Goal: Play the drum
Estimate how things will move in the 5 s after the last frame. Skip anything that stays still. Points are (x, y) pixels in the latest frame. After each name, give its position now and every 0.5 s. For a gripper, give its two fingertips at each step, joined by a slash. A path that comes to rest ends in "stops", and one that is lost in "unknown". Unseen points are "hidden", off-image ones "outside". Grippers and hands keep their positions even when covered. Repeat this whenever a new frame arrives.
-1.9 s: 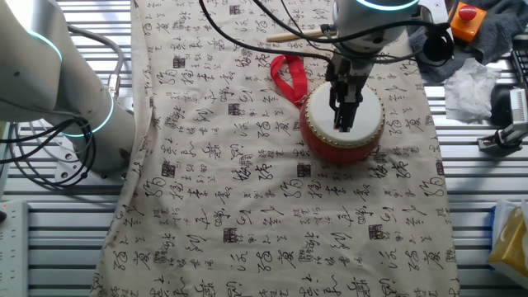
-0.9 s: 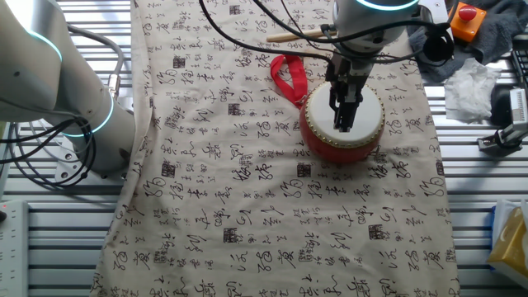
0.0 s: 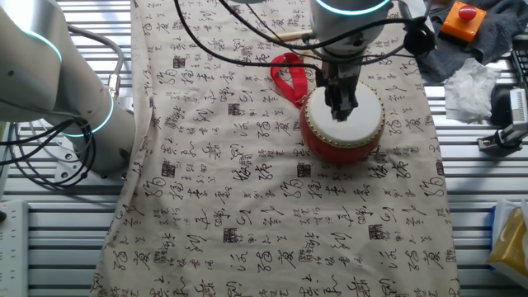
gripper: (332, 93)/(338, 118) (336, 104)/(336, 107) (335, 105)/(335, 105) (336, 105)/(336, 105) (336, 105)/(336, 105) (336, 105)/(336, 105) (336, 105)/(336, 105) (336, 105)/(336, 105) (336, 105)/(336, 106) (335, 101)/(337, 109) (333, 91)/(339, 116)

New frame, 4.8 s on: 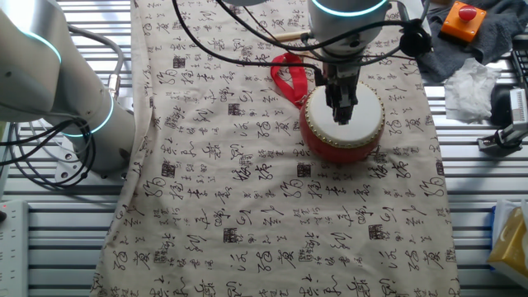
gripper: (334, 95)/(338, 113) (334, 94)/(338, 115) (336, 103)/(336, 106) (336, 105)/(336, 105) (337, 105)/(337, 105) (337, 105)/(337, 105) (335, 105)/(335, 105) (336, 105)/(336, 105) (336, 105)/(336, 105) (340, 92)/(340, 92) (332, 71)/(332, 71)

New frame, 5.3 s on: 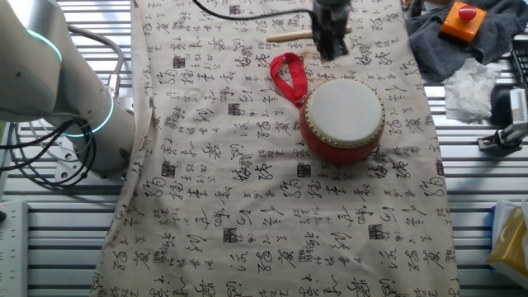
gripper: (324, 60)/(324, 60) (315, 46)/(315, 46) (310, 36)/(310, 36) (310, 36)/(310, 36) (310, 37)/(310, 37) (310, 37)/(310, 37) (311, 37)/(311, 37) (310, 37)/(310, 37) (307, 33)/(307, 33) (301, 22)/(301, 22) (298, 18)/(298, 18)

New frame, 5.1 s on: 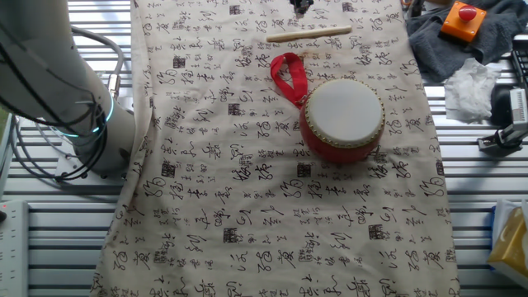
gripper: (297, 18)/(297, 18) (295, 17)/(299, 27) (295, 21)/(299, 32) (297, 30)/(299, 36) (296, 35)/(299, 40) (297, 37)/(299, 42) (297, 36)/(300, 42) (294, 35)/(296, 40) stops

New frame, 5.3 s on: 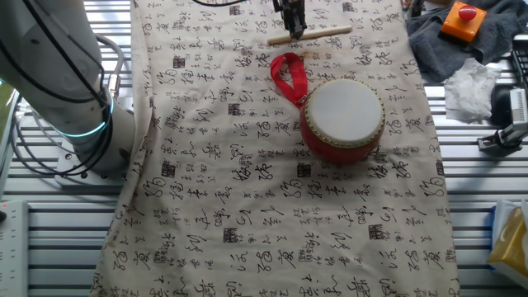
wooden drumstick: (309, 35) (309, 35) (310, 31) (312, 22) (314, 17) (311, 17) (306, 18) stops
gripper: (292, 36)/(294, 40) (293, 37)/(295, 42) (294, 36)/(295, 39) (295, 25)/(297, 28) (298, 21)/(300, 24) (293, 21)/(295, 25) (287, 23)/(290, 27) stops

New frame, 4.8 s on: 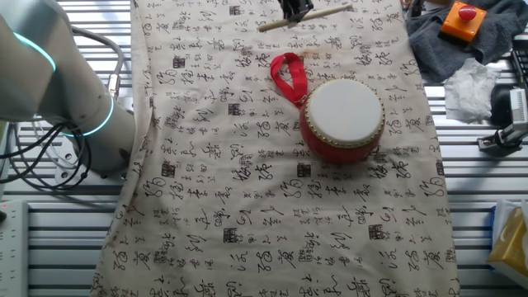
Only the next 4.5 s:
wooden drumstick: (304, 18) (306, 19) (309, 20) (308, 20) (308, 20) (309, 28) (309, 42) (305, 61) (304, 70) (308, 82)
gripper: (288, 22)/(290, 26) (288, 22)/(290, 26) (289, 23)/(291, 27) (289, 23)/(291, 27) (289, 23)/(291, 27) (290, 32)/(291, 36) (289, 51)/(291, 55) (285, 67)/(288, 71) (285, 76)/(288, 81) (293, 91)/(295, 95)

